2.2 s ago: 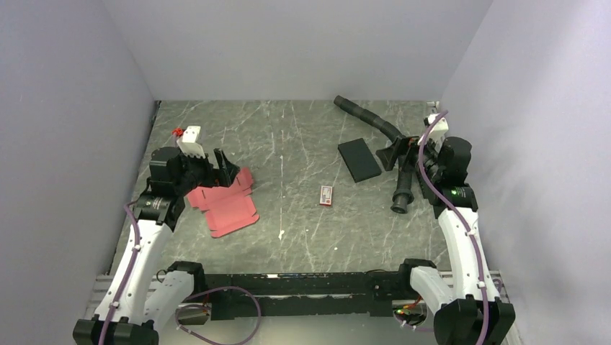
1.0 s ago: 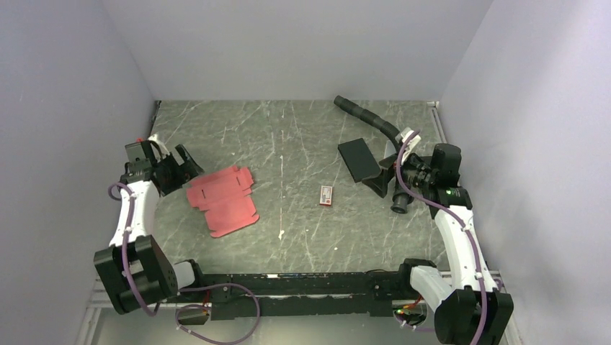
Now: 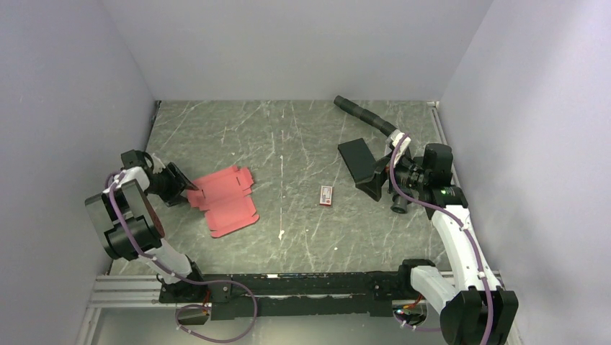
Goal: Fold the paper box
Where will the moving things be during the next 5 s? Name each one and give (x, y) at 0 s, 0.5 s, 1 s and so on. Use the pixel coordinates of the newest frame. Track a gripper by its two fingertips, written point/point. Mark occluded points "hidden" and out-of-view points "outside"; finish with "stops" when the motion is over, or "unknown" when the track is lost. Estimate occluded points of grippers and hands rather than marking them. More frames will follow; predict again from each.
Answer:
red paper box: (222, 200) (232, 193) (274, 187) (308, 204) (319, 217) (322, 222) (321, 220) (321, 219) (318, 223) (317, 226) (318, 230)
robot's left gripper: (187, 199)/(197, 189) (200, 191)/(200, 191) (246, 166)/(246, 166) (280, 186)/(280, 186) (292, 196)/(292, 196) (296, 201)/(296, 201) (295, 200)/(295, 200) (294, 198)/(294, 198) (291, 201)/(291, 201) (288, 200)/(291, 204) (273, 186)/(288, 200)
robot's right gripper: (356, 184)/(371, 165) (357, 184)/(371, 165) (357, 193)/(367, 169) (350, 196)/(351, 169) (339, 198)/(341, 177) (332, 194)/(332, 186) (331, 196)/(331, 189) (330, 197)/(330, 195) (330, 200)/(330, 197) stops

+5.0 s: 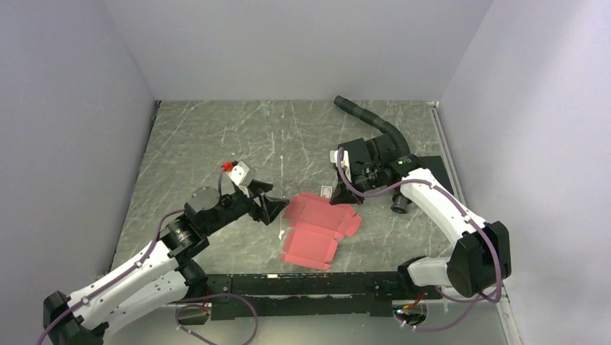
robot's left gripper: (273, 186)/(289, 200) (293, 181)/(301, 187) (294, 187)/(303, 193) (302, 191)/(305, 193) (306, 192)/(306, 192) (312, 193)/(312, 193) (312, 191)/(317, 194) (307, 183)/(316, 185) (282, 167)/(289, 170) (290, 184)/(295, 187) (297, 193)/(301, 196)

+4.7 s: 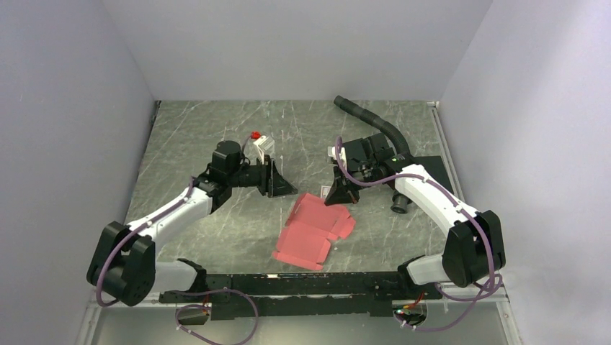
robot's left gripper: (293, 188)/(297, 191) (299, 192)/(303, 196) (304, 196)/(307, 200) (308, 197)/(310, 201) (310, 200)/(312, 204) (312, 202)/(313, 206) (316, 206)/(316, 207) (313, 199)/(315, 203) (303, 192)/(306, 196) (299, 195)/(302, 199) (304, 201)/(306, 205)

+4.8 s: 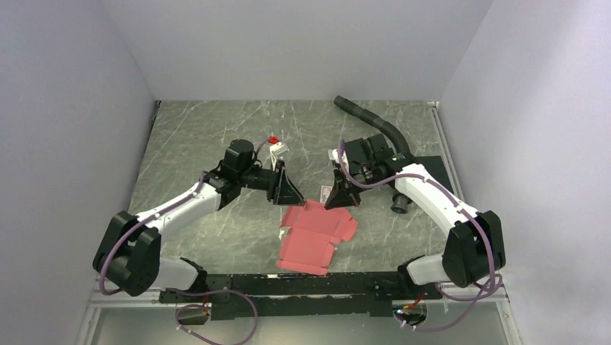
red paper box: (314, 236) (314, 236) (315, 236) (319, 229) (322, 220) (323, 218) stops
robot's left gripper: (303, 198)/(304, 203) (308, 205)/(309, 207) (310, 205)/(310, 205) (276, 176)/(287, 192) (267, 204)/(278, 211) (286, 198)/(292, 208) (291, 203)/(296, 213) (294, 202)/(298, 212) (301, 205)/(304, 213) (304, 206)/(307, 212) (307, 208)/(307, 208)
robot's right gripper: (325, 206)/(325, 206) (325, 207)/(325, 206) (325, 206)/(325, 206) (329, 204)/(329, 204) (342, 190)/(342, 190) stops

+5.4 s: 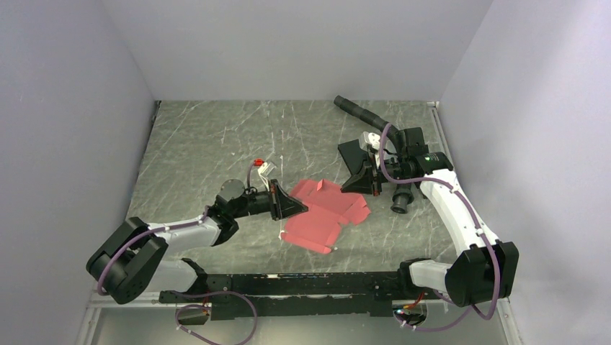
red paper box: (323, 215) (323, 215) (323, 215) (321, 223) (318, 227) (316, 225) (313, 223) (311, 222) (309, 221) stops
robot's left gripper: (307, 208)/(307, 208) (299, 202)/(303, 209) (277, 197)/(289, 206) (272, 194)/(287, 200) (261, 200)/(275, 203) (260, 200)/(277, 202) (269, 193)/(284, 200) (283, 190)/(290, 194) (285, 196)/(285, 196) (278, 195)/(278, 195) (276, 196)/(276, 196)
robot's right gripper: (341, 189)/(341, 189) (341, 188)/(341, 188) (340, 188)/(340, 188) (328, 194)/(328, 194) (324, 199)/(324, 199) (324, 190)/(324, 189) (319, 191)/(319, 191) (318, 192)/(318, 191) (317, 193)/(317, 193) (318, 196)/(319, 194) (319, 198)/(320, 196)

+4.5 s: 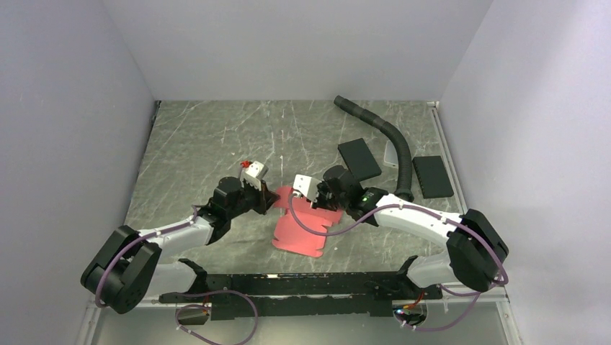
robot's left gripper: (278, 195)/(278, 195) (275, 196)/(275, 196) (275, 197)/(276, 198) (256, 192)/(265, 194) (250, 203)/(259, 204) (252, 199)/(261, 201) (262, 204)/(270, 208) (269, 206)/(277, 210) (270, 207)/(278, 212) (269, 208)/(278, 213) (272, 210)/(281, 217)
robot's right gripper: (318, 196)/(319, 194) (319, 198)/(320, 196) (320, 196)/(320, 196) (324, 195)/(324, 195) (317, 201)/(317, 201) (314, 202)/(314, 202) stops

